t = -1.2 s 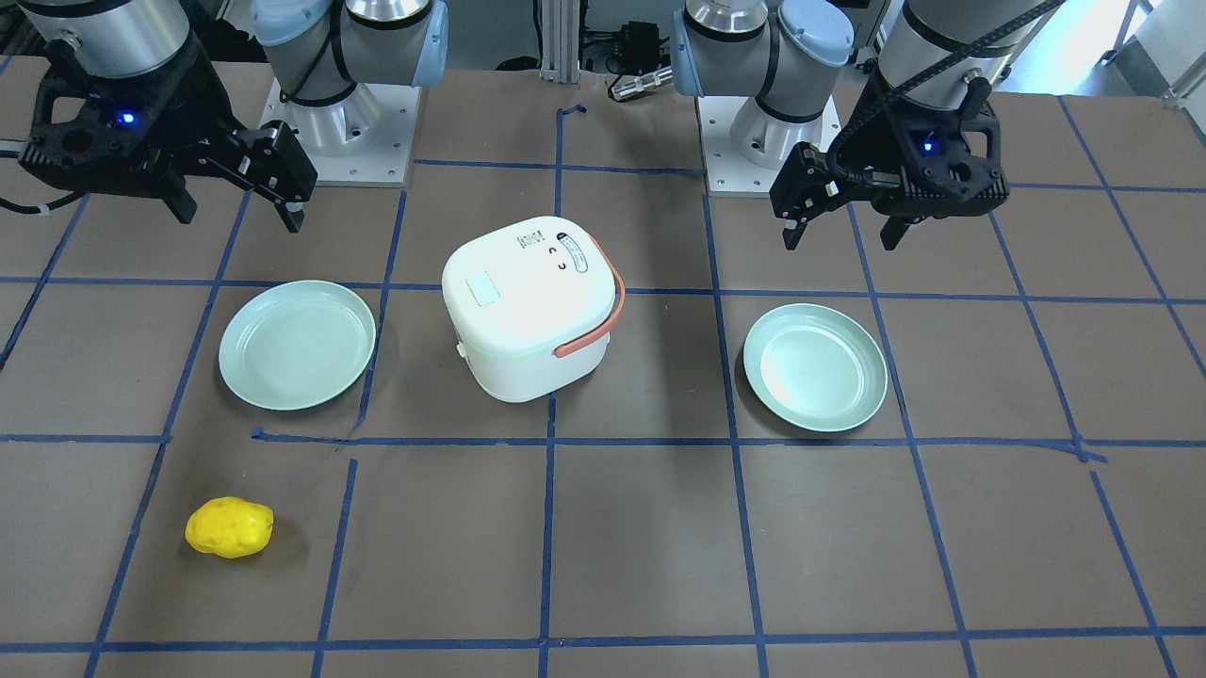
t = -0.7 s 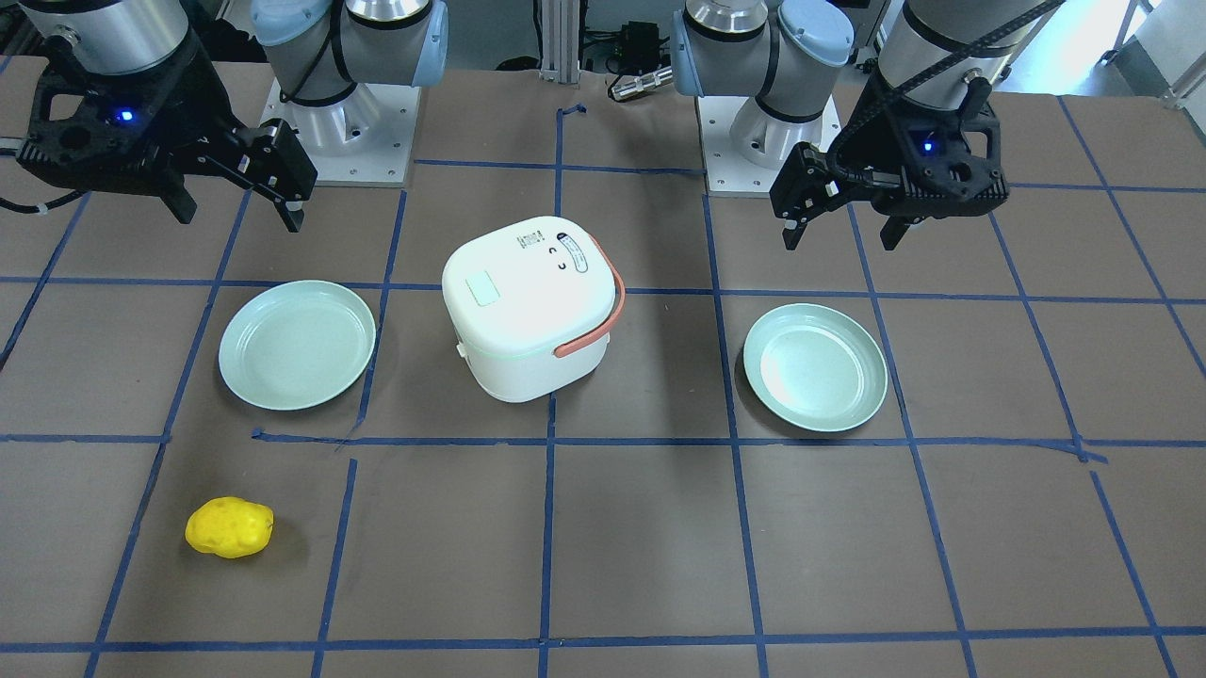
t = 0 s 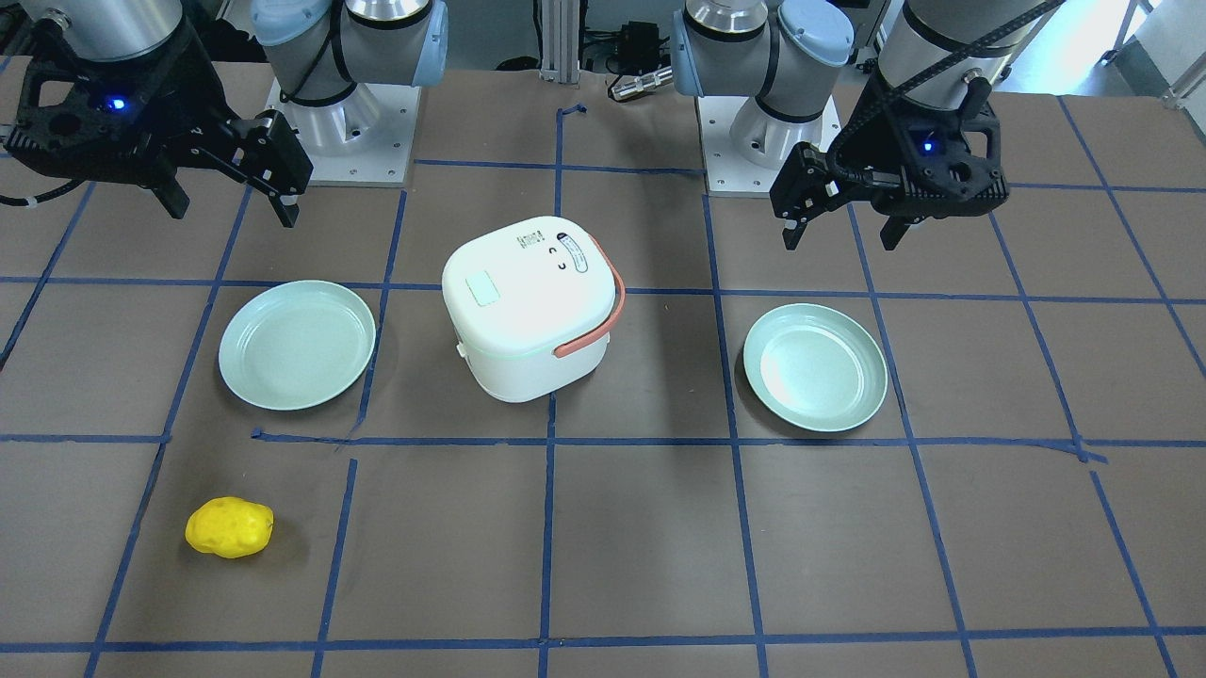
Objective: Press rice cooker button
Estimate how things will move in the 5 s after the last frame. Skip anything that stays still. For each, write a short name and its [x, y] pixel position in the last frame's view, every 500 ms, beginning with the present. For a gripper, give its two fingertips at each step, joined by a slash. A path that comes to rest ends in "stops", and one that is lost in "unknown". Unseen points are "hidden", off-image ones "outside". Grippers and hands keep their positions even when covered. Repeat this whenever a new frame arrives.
robot's right gripper: [288, 221]/[187, 211] [288, 225]/[188, 214] [288, 227]/[188, 216] [292, 229]/[210, 222] [330, 235]/[329, 235] [410, 246]/[410, 246] [454, 269]/[454, 269] [462, 282]/[462, 282] [469, 292]/[469, 292] stops

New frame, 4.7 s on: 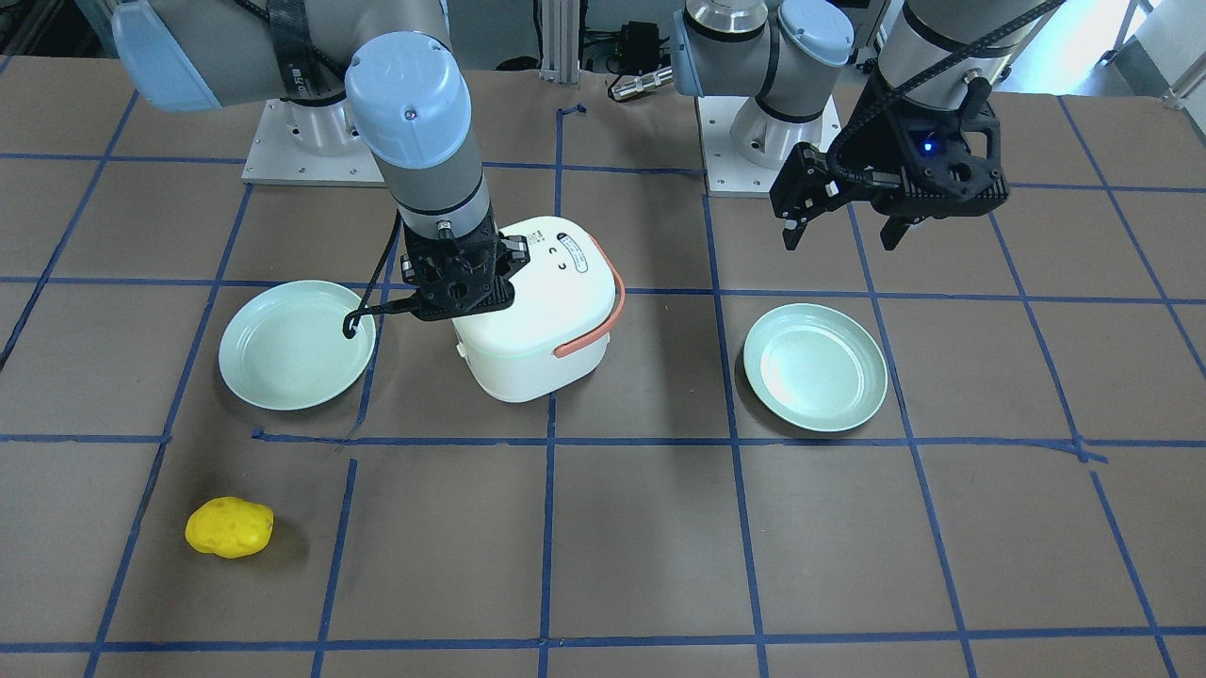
white rice cooker lid: [530, 279] [530, 279] [530, 279] [530, 279] [539, 266] [552, 248] [567, 229] [585, 211] [592, 203] stops
robot's right gripper: [475, 298]/[475, 298] [475, 297]/[475, 297] [475, 296]/[475, 296] [477, 295]/[477, 295] [477, 295]/[477, 295] [480, 288]/[467, 290] [473, 241]/[382, 248] [374, 245]/[269, 243] [292, 253]/[186, 246] [280, 246]/[174, 238] [280, 244]/[174, 236]

